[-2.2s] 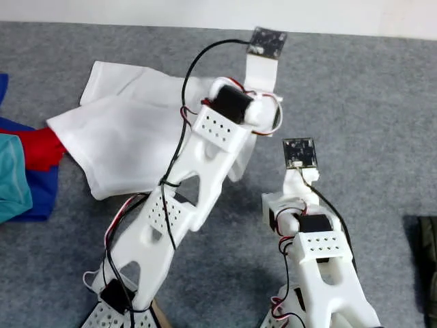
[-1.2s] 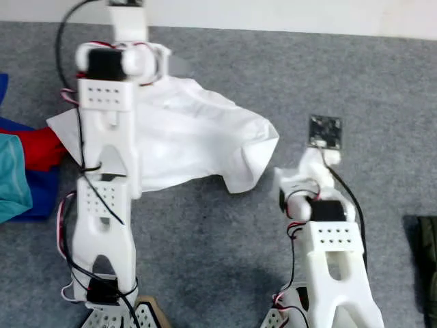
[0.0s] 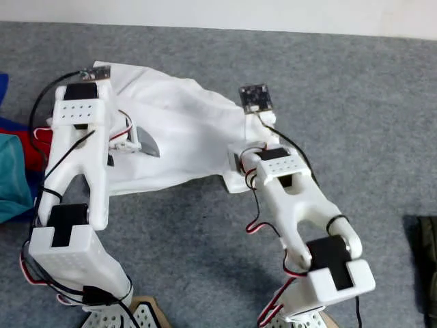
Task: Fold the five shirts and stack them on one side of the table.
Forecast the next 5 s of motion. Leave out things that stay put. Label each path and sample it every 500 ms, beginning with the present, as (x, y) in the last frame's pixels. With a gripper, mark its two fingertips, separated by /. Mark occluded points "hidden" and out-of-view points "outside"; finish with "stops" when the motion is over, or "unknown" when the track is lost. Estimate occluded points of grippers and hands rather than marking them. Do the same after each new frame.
white T-shirt with cartoon print: (157, 130) (157, 130) (159, 130) (164, 129) (164, 129) (165, 128) (165, 126) (165, 125) (165, 125) (165, 128) (165, 131)
left gripper: (111, 163)/(160, 157) (111, 165)/(160, 159) (112, 174)/(162, 169) (114, 194)/(166, 192) (102, 194)/(152, 192) (98, 183)/(135, 182) (102, 166)/(117, 165) (95, 153)/(114, 145) (82, 149)/(116, 134) (63, 153)/(105, 137) (60, 166)/(104, 153)
right gripper: (249, 153)/(270, 146) (256, 151)/(268, 146) (268, 150)/(275, 149) (286, 151)/(292, 151) (286, 153)/(293, 153) (285, 153)/(292, 153) (284, 153)/(291, 153) (283, 152)/(290, 152) (282, 152)/(289, 152) (281, 154)/(288, 154) (280, 156)/(287, 156)

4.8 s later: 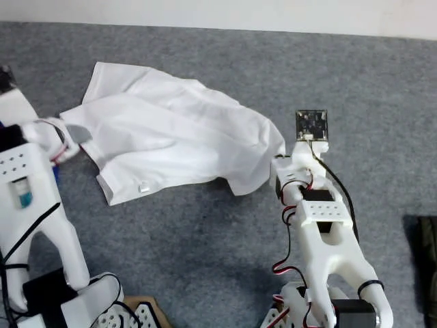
white T-shirt with cartoon print: (165, 131) (165, 131) (165, 131) (165, 131) (165, 130) (164, 125) (163, 117) (175, 109) (170, 112) (178, 184) (175, 159)
left gripper: (48, 156)/(92, 139) (77, 182)/(122, 174) (99, 198)/(140, 194) (102, 192)/(122, 191) (104, 182)/(110, 182) (101, 160)/(108, 160) (92, 117)/(100, 116) (70, 55)/(79, 54) outside outside outside
right gripper: (280, 156)/(287, 156) (280, 156)/(287, 156) (280, 156)/(287, 156) (280, 156)/(286, 156) (279, 156)/(286, 156) (282, 155)/(289, 154) (301, 134)/(308, 134) (345, 95)/(353, 95) (378, 90)/(388, 92) (423, 120)/(428, 122) (393, 66)/(402, 67)

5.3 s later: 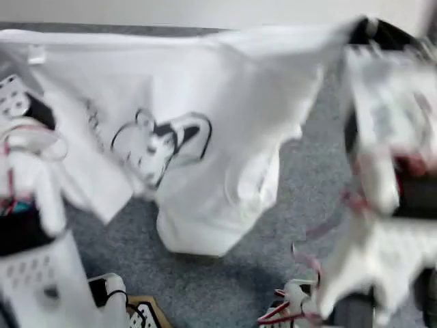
white T-shirt with cartoon print: (171, 126) (163, 126) (156, 138) (162, 144) stops
left gripper: (0, 51)/(8, 58) (38, 66)/(46, 61) (29, 75)/(68, 46) (36, 102)/(90, 87) (46, 130)/(96, 118) (55, 158)/(102, 143) (81, 189)/(135, 169) (97, 190)/(123, 177) (87, 171)/(94, 168) (79, 166)/(85, 163) (79, 170)/(86, 166)
right gripper: (363, 20)/(376, 21) (277, 31)/(286, 31) (280, 71)/(298, 70) (262, 128)/(281, 123) (246, 186)/(264, 179) (235, 210)/(250, 201) (234, 215)/(250, 206) (227, 221)/(243, 210) (217, 233)/(232, 219) (205, 240)/(223, 217) (197, 241)/(216, 209)

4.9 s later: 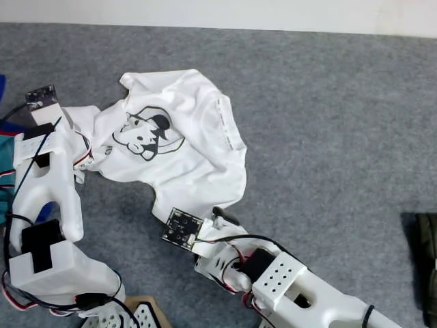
white T-shirt with cartoon print: (164, 146) (164, 146) (164, 146) (164, 146) (164, 144) (165, 142) (161, 131) (161, 128) (159, 140) (154, 144) (151, 147)
left gripper: (79, 169)/(85, 165) (81, 174)/(88, 171) (82, 175)/(89, 171) (83, 175)/(90, 171) (85, 175)/(92, 171) (88, 174)/(94, 171) (60, 154)/(66, 151) (50, 153)/(57, 149) (54, 166)/(60, 161) (24, 177)/(50, 159) (20, 187)/(62, 164)
right gripper: (196, 243)/(215, 209) (203, 236)/(221, 208) (203, 232)/(219, 208) (204, 228)/(217, 208) (212, 219)/(222, 206) (223, 208)/(229, 203) (245, 182)/(253, 178) (257, 166)/(265, 162) (237, 181)/(244, 177) (231, 185)/(239, 181) (231, 186)/(239, 182)

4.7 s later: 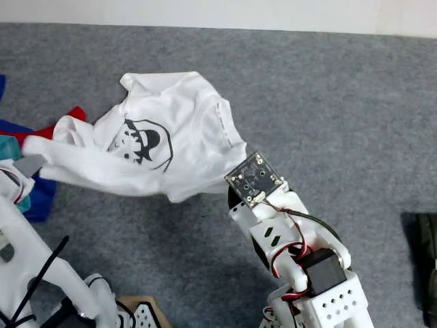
left gripper: (8, 180)/(44, 156) (29, 192)/(74, 169) (44, 202)/(74, 181) (50, 183)/(67, 171) (56, 166)/(63, 160) (56, 161)/(70, 145) (44, 173)/(76, 135) (50, 191)/(85, 161) (56, 201)/(92, 182) (49, 197)/(74, 184) (42, 193)/(56, 185)

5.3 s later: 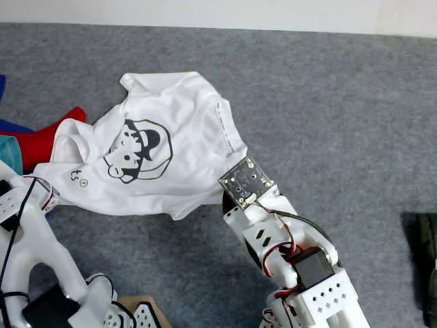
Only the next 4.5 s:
white T-shirt with cartoon print: (150, 150) (150, 149) (151, 147) (151, 149) (142, 146) (135, 146) (139, 151) (140, 154) (141, 157) (142, 159)
left gripper: (38, 191)/(45, 187) (49, 191)/(56, 186) (52, 184)/(59, 179) (50, 174)/(56, 169) (20, 174)/(26, 168) (2, 167)/(8, 162) (9, 166)/(16, 161) (19, 173)/(26, 168) (29, 187)/(36, 182) (40, 201)/(47, 196)
right gripper: (226, 191)/(234, 187) (226, 191)/(233, 187) (225, 191)/(233, 187) (226, 191)/(234, 187) (233, 182)/(241, 179) (239, 158)/(249, 154) (241, 146)/(251, 143) (241, 145)/(251, 143) (239, 147)/(249, 144) (237, 150)/(247, 146)

